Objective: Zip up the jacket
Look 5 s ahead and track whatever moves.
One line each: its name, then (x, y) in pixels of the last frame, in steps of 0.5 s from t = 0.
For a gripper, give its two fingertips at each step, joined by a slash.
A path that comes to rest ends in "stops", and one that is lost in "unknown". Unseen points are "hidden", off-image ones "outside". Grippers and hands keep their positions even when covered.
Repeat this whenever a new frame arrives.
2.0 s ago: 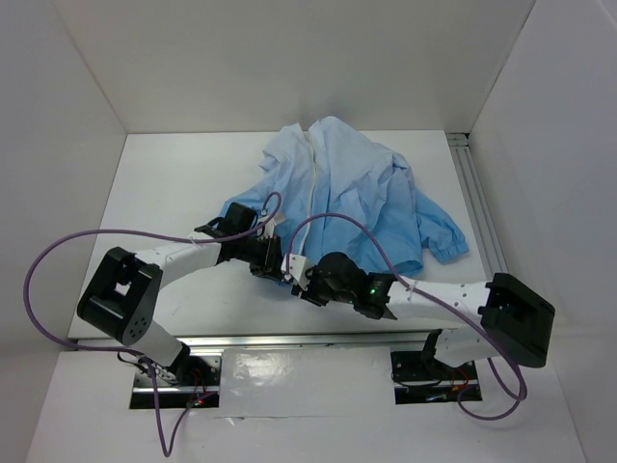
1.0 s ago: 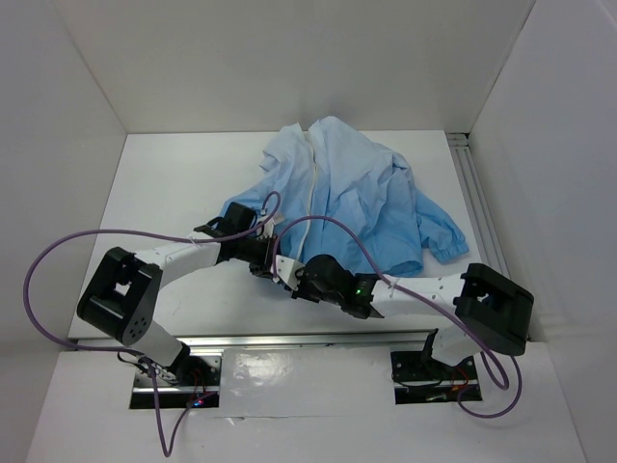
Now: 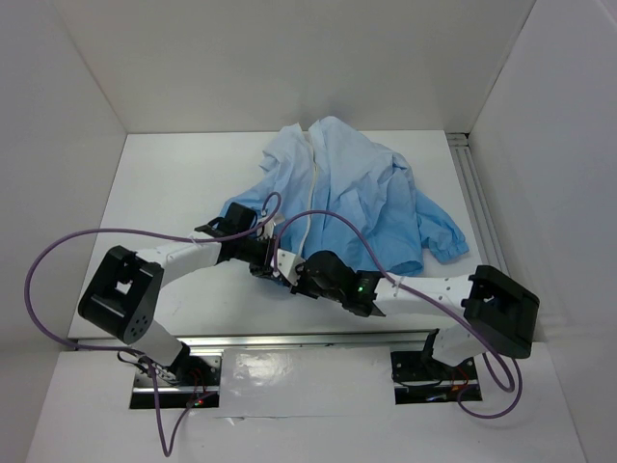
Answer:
robot's left gripper: (290, 281)/(291, 281) (290, 281)/(291, 281) (289, 281)/(290, 281) (288, 281)/(289, 281) (292, 279)/(292, 279) (286, 276)/(287, 276) (279, 271)/(280, 271) (274, 252)/(274, 252) (272, 254)/(272, 254) (267, 258)/(268, 258) (267, 258)/(268, 258)
robot's right gripper: (293, 279)/(295, 274) (293, 276)/(293, 275) (293, 278)/(293, 277) (294, 273)/(294, 273) (292, 252)/(292, 252) (295, 253)/(303, 229) (299, 260)/(299, 240) (293, 251)/(294, 236) (288, 252)/(289, 240) (284, 256)/(283, 245) (275, 259)/(275, 247)

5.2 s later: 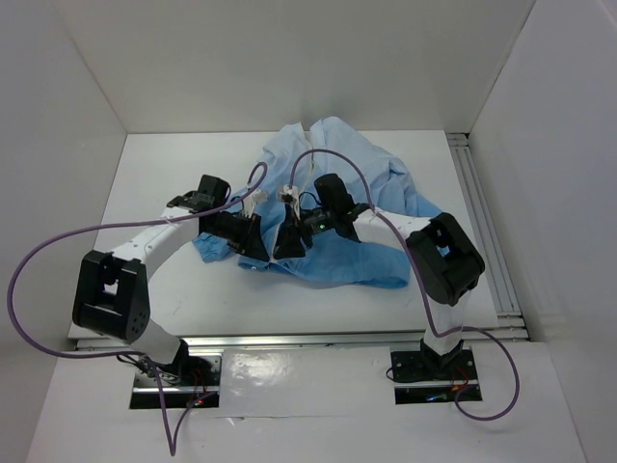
robot's right gripper: (274, 257)/(274, 245) (273, 258)/(273, 251) (273, 256)/(273, 253) (276, 255)/(275, 245) (276, 257)/(274, 247) (275, 256)/(272, 247) (271, 260)/(269, 252) (271, 257)/(270, 253) (272, 258)/(272, 257) (274, 249)/(274, 249) (274, 242)/(274, 242)

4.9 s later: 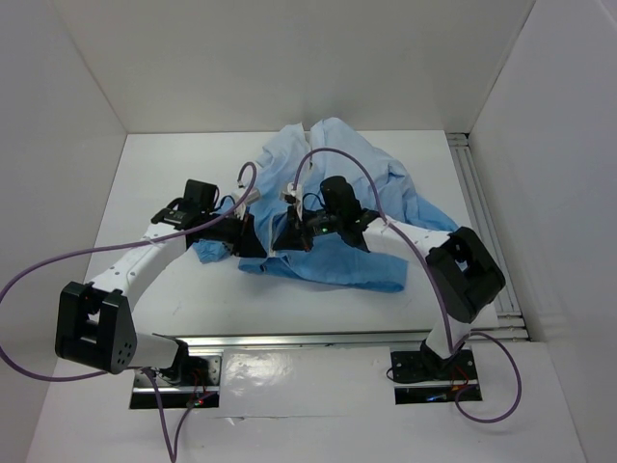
robot's left gripper: (266, 254)/(267, 254) (266, 248)/(267, 249) (259, 244)/(268, 249) (255, 246)/(271, 246) (266, 237)/(278, 236) (277, 235)/(277, 235) (277, 237)/(278, 237) (273, 236)/(274, 236) (249, 238)/(265, 236) (253, 243)/(257, 241) (260, 268)/(271, 257)
robot's right gripper: (273, 245)/(273, 245) (274, 237)/(274, 237) (276, 234)/(276, 234) (277, 230)/(277, 230) (277, 228)/(277, 228) (275, 227)/(275, 227) (276, 223)/(276, 223) (272, 219)/(272, 219) (275, 214)/(275, 214) (274, 220)/(274, 220) (265, 229)/(265, 229)

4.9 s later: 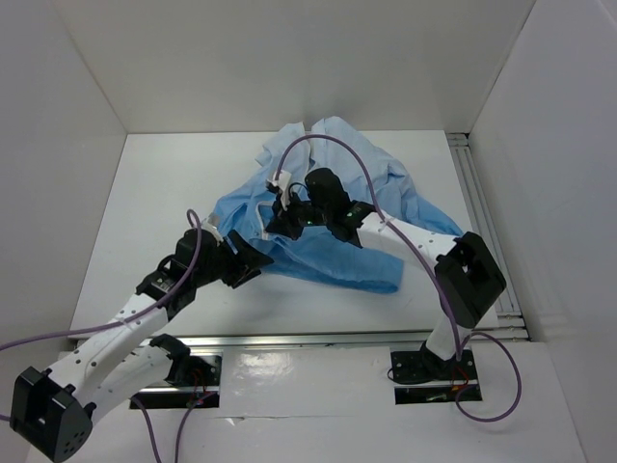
light blue jacket: (330, 211) (330, 211) (330, 211) (330, 211) (329, 211) (328, 212) (326, 216) (332, 217) (314, 211) (297, 208) (300, 213)
robot's left gripper: (260, 269)/(272, 258) (260, 248)/(268, 238) (262, 243)/(267, 237) (262, 238)/(264, 235) (262, 233)/(262, 232) (258, 237)/(258, 237) (247, 261)/(247, 260) (244, 251)/(245, 251) (200, 166)/(200, 165) (160, 155)/(160, 154) (164, 172)/(165, 171)
robot's right gripper: (266, 229)/(266, 229) (265, 228)/(265, 228) (265, 229)/(265, 229) (265, 229)/(265, 229) (262, 229)/(262, 229) (261, 228)/(261, 228) (269, 212)/(269, 212) (338, 136)/(338, 136) (365, 120)/(365, 120) (386, 122)/(386, 122) (425, 146)/(425, 146)

